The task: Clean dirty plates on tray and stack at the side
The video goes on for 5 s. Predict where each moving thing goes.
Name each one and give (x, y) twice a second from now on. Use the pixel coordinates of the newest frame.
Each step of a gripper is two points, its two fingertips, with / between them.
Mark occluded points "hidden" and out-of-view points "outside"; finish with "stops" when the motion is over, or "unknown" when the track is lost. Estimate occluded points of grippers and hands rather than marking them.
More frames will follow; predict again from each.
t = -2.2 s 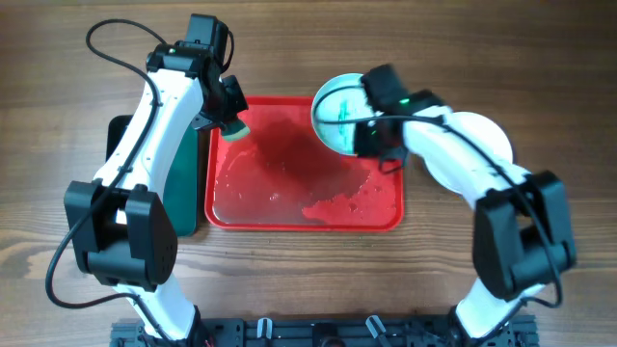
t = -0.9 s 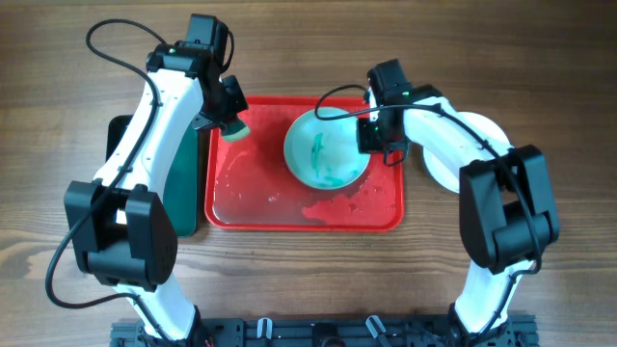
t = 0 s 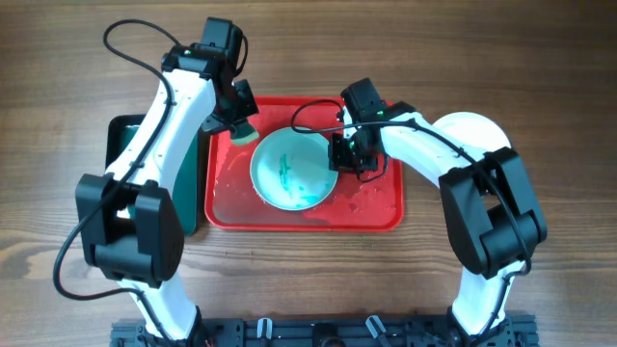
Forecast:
light teal plate: (294, 169) (287, 153) (289, 154) (288, 152) (282, 159) (279, 166) stops
green and yellow sponge: (244, 134) (255, 141) (271, 160) (291, 158) (270, 162) (261, 173) (279, 178) (296, 184) (300, 184) stops
robot's left gripper: (237, 121)/(238, 121) (252, 128)/(252, 128) (267, 159)/(267, 159) (315, 154)/(315, 154) (255, 141)/(255, 141) (274, 166)/(274, 166) (264, 149)/(264, 149) (301, 182)/(301, 182) (300, 133)/(300, 133) (254, 166)/(254, 166) (307, 170)/(307, 170)
robot's right gripper: (331, 168)/(334, 169) (327, 153)/(327, 153) (327, 153)/(327, 154) (329, 153)/(329, 153) (323, 156)/(324, 156) (320, 157)/(320, 157) (317, 157)/(318, 157) (317, 159)/(317, 159) (324, 150)/(324, 150) (314, 159)/(315, 159) (317, 157)/(317, 157)

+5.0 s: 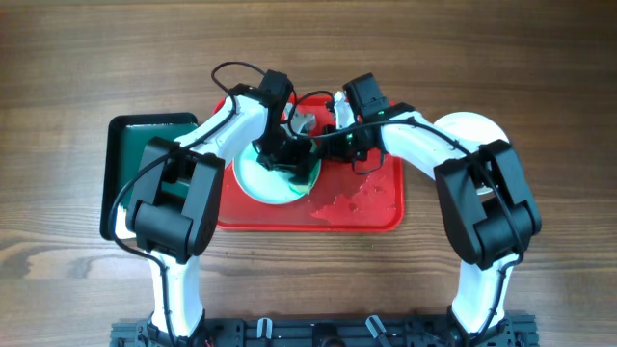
light teal plate: (277, 167) (276, 163) (275, 160) (274, 159) (273, 161) (271, 163) (280, 161) (299, 149) (328, 124) (320, 145) (298, 171)
green and yellow sponge: (302, 180) (295, 167) (288, 155) (273, 148) (252, 146) (232, 144) (233, 130) (237, 120) stops
robot's left gripper: (307, 170)/(307, 170) (243, 158)/(243, 158) (283, 163)/(284, 163) (242, 155)/(243, 155) (290, 153)/(290, 153) (235, 147)/(235, 147) (222, 107)/(222, 107) (232, 107)/(232, 107) stops
robot's right gripper: (317, 157)/(317, 157) (313, 158)/(313, 158) (315, 158)/(316, 158) (312, 159)/(312, 159) (314, 158)/(315, 159) (313, 157)/(313, 157) (314, 159)/(315, 159) (361, 132)/(361, 132) (359, 120)/(359, 120) (360, 119)/(360, 119) (344, 147)/(344, 147)

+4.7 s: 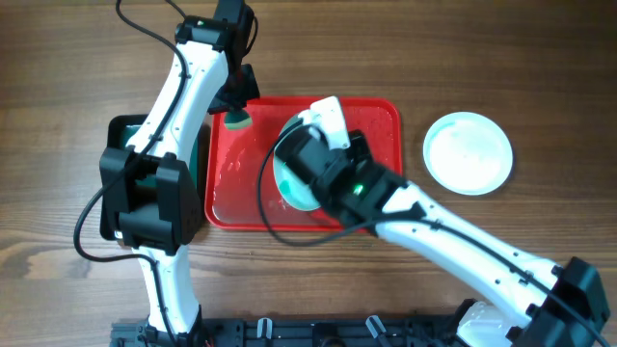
light teal plate: (307, 166) (292, 174) (286, 175) (287, 159) (347, 137) (378, 112) (374, 105) (379, 130) (423, 142) (468, 153) (468, 152)
green and yellow sponge: (237, 120) (237, 120) (238, 118) (238, 117) (238, 117) (238, 117) (238, 116) (238, 120) (210, 131) (182, 141) (167, 173)
robot's left gripper: (232, 107)/(232, 107) (232, 107)/(232, 107) (232, 106)/(232, 106) (232, 105)/(232, 105) (232, 105)/(233, 105) (232, 104)/(233, 104) (233, 104)/(233, 104) (233, 108)/(233, 108) (239, 118)/(240, 118) (175, 128)/(175, 128) (144, 187)/(175, 162)
robot's right gripper: (340, 136)/(340, 136) (331, 161)/(333, 161) (318, 170)/(334, 170) (313, 171)/(313, 171) (414, 133)/(414, 133) (406, 114)/(407, 114) (398, 107)/(399, 107) (426, 130)/(426, 130) (517, 172)/(519, 175) (419, 113)/(460, 127) (398, 124)/(440, 133)

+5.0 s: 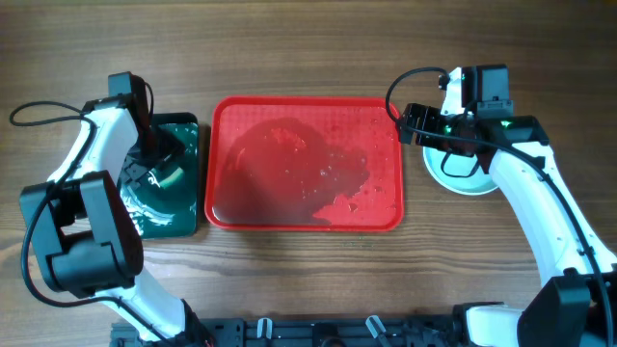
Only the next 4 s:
robot's left gripper: (144, 187)/(175, 162) (95, 124)/(138, 87) (96, 124)/(138, 87) (96, 124)/(138, 87) (96, 124)/(138, 87) (93, 95)/(137, 58) (161, 175)/(211, 174) (162, 183)/(213, 183) (162, 183)/(213, 183)
robot's right gripper: (398, 124)/(440, 133) (419, 69)/(471, 78) (497, 137)/(568, 143) (434, 181)/(487, 172) (427, 183)/(474, 177) stops

